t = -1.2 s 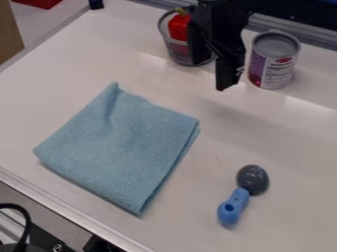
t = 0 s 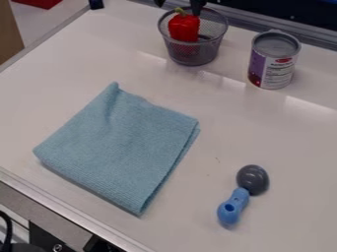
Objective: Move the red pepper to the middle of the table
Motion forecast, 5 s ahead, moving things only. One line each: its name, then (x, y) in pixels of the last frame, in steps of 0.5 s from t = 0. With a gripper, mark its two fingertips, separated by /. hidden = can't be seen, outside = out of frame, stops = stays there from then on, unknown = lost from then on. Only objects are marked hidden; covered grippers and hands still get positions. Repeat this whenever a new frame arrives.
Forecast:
red bell pepper: (184, 33) (184, 33) (183, 33) (180, 33) (183, 33) (189, 33) (193, 34) (195, 34) (191, 17) (194, 13) (196, 46)
black gripper: (159, 6)/(196, 15) (168, 14)/(204, 20) (170, 20)/(206, 25) (164, 22)/(200, 27) (163, 25)/(200, 31) (169, 34)/(205, 41) (173, 35)/(206, 44) (175, 36)/(206, 46) (170, 22)/(203, 31) (171, 17)/(206, 30) (170, 47)/(204, 68)

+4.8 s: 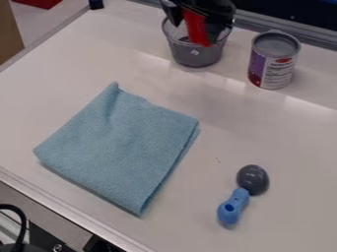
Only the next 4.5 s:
red bell pepper: (201, 24) (190, 79) (176, 103) (187, 116) (197, 129) (205, 131) (210, 125) (215, 119) stops
black gripper: (176, 26)/(212, 43) (161, 79)/(192, 105) (149, 102)/(180, 126) (158, 116)/(194, 139) (168, 130)/(207, 151) (174, 135)/(216, 155) (177, 132)/(220, 152) (181, 127)/(225, 147) (184, 112)/(227, 133) (181, 99)/(224, 118)

